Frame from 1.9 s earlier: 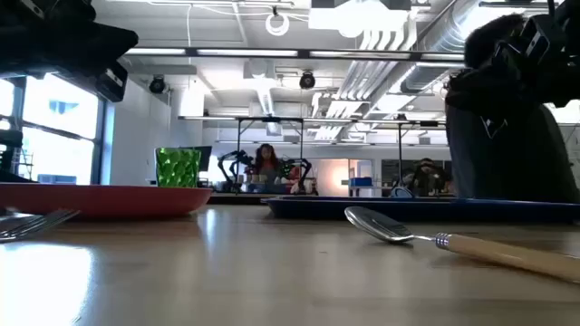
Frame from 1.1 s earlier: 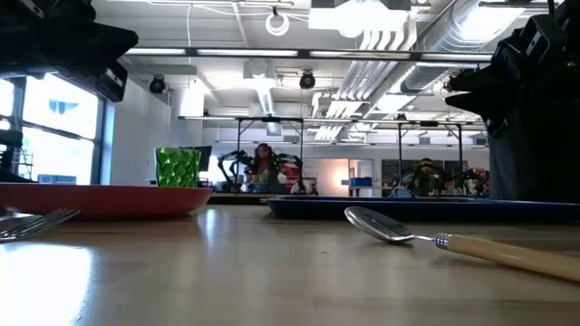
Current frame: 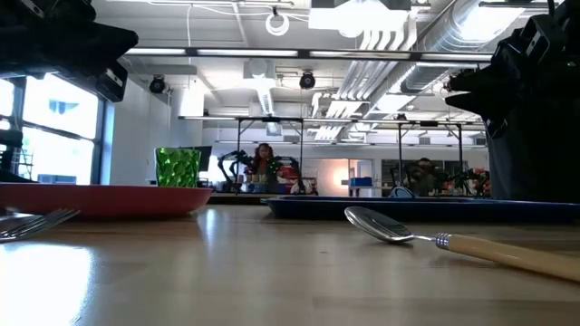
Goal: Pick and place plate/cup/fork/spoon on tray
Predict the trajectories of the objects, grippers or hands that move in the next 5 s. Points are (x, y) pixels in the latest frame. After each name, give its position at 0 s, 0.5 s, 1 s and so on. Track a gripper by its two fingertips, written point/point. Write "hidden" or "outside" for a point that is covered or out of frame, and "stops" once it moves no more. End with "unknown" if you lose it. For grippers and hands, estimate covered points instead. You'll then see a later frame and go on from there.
robot's left gripper: (135, 38)/(134, 37) (135, 38)/(134, 37) (140, 42)/(139, 41) (139, 40)/(139, 40) (146, 43)/(145, 42) (158, 46)/(153, 31) (172, 22)/(171, 14) (188, 44)/(190, 41) (186, 89)/(188, 88) (184, 124)/(186, 123) (181, 143)/(183, 143)
robot's right gripper: (452, 88)/(447, 101) (452, 88)/(447, 101) (452, 88)/(447, 101) (452, 88)/(447, 100) (452, 88)/(447, 101) (448, 75)/(444, 89) (447, 52)/(443, 68) (448, 44)/(444, 61) stops

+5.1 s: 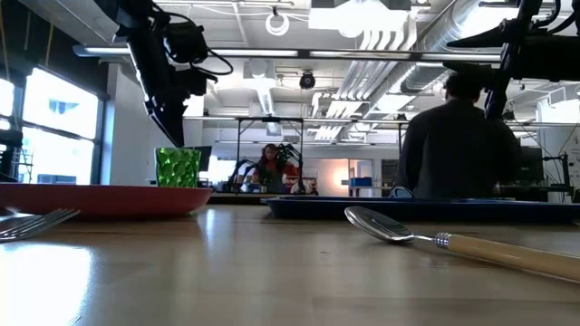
green textured cup: (178, 177) (173, 176) (169, 176) (184, 158) (228, 113) (271, 69) (285, 68) (295, 103) (299, 149) (300, 171) (300, 177)
robot's left gripper: (180, 146)/(182, 146) (178, 152)/(180, 152) (175, 157)/(175, 157) (177, 155)/(177, 155) (221, 113)/(221, 113) (269, 49)/(269, 49) (281, 33)/(281, 33) (293, 88)/(293, 88) (295, 131)/(295, 131) (292, 154)/(292, 154) (291, 159)/(291, 160)
robot's right gripper: (448, 45)/(444, 62) (449, 43)/(444, 60) (449, 43)/(444, 60) (449, 43)/(444, 60) (448, 44)/(444, 61) (447, 51)/(444, 67) (449, 57)/(449, 72) (449, 59)/(449, 74) (448, 64)/(448, 78) stops

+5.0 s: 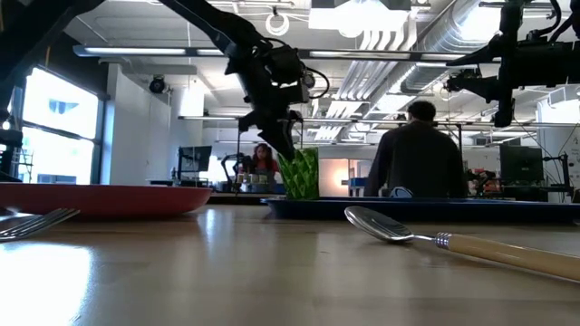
robot's left gripper: (291, 159)/(291, 160) (291, 161)/(291, 161) (290, 162)/(289, 162) (292, 162)/(291, 163) (296, 160)/(293, 161) (300, 156)/(297, 159) (305, 145)/(303, 147) (306, 107)/(304, 110) (269, 74)/(269, 74) (252, 43)/(253, 40) (243, 23)/(243, 20)
robot's right gripper: (447, 65)/(447, 79) (446, 64)/(446, 79) (446, 62)/(445, 77) (446, 62)/(445, 77) (446, 60)/(445, 75) (445, 60)/(444, 75) (445, 60)/(444, 75) (445, 61)/(444, 76) (459, 15)/(455, 32) outside/(436, 13) (409, 11)/(411, 30)

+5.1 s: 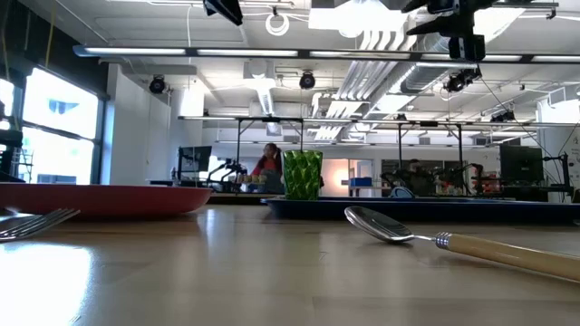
spoon with wooden handle: (471, 245) (471, 245) (471, 245) (471, 245) (471, 245) (471, 245) (471, 245) (474, 245) (479, 244) (476, 231) (466, 200)
robot's left gripper: (240, 25)/(240, 21) (212, 18)/(212, 13) (189, 2)/outside outside stops
robot's right gripper: (403, 13)/(407, 32) (389, 38)/(398, 57) (371, 41)/(385, 60) (397, 82)/(417, 99) (431, 155)/(455, 170) (429, 203)/(456, 215) (427, 241)/(454, 250) (449, 266)/(471, 269) (467, 277)/(471, 277) (448, 241)/(451, 241) (427, 212)/(430, 212)

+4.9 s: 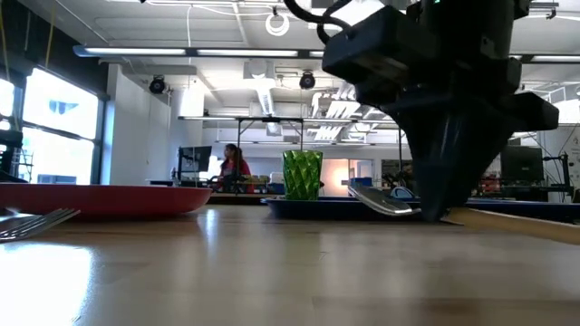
spoon with wooden handle: (473, 217) (436, 133) (426, 68) (474, 108) (503, 146) (478, 164) (483, 192) (483, 203) stops
robot's right gripper: (434, 221)/(437, 222) (391, 133)/(393, 134) (406, 70)/(407, 71) (458, 107)/(459, 107) (487, 145)/(489, 146) (465, 165)/(467, 165) (470, 194)/(472, 195) (470, 212)/(471, 212) (473, 211)/(475, 211) (471, 211)/(481, 211) (469, 211)/(481, 212)

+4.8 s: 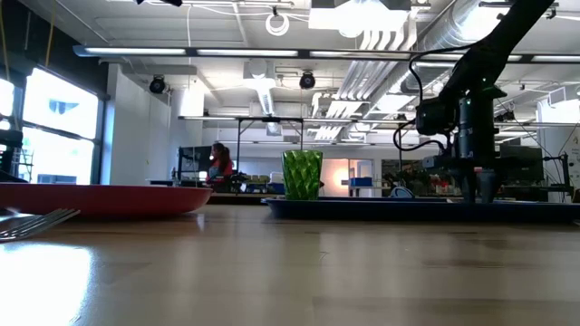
red plate: (100, 201) (100, 201) (100, 201) (100, 201) (100, 201) (100, 201) (100, 201) (100, 201) (100, 201) (116, 199) (155, 184)
robot's left gripper: (183, 5)/(182, 0) (182, 7)/(182, 2) (184, 15)/(184, 9) (180, 44)/(184, 39) (178, 87)/(183, 83) (155, 137)/(158, 135) (145, 161)/(145, 161) (139, 183)/(137, 184) (137, 195)/(136, 196) (137, 195)/(137, 195) (151, 169)/(151, 169)
robot's right gripper: (469, 211)/(482, 212) (468, 209)/(480, 209) (453, 179)/(465, 181) (424, 129)/(433, 135) (411, 102)/(418, 110) (409, 99)/(415, 107) stops

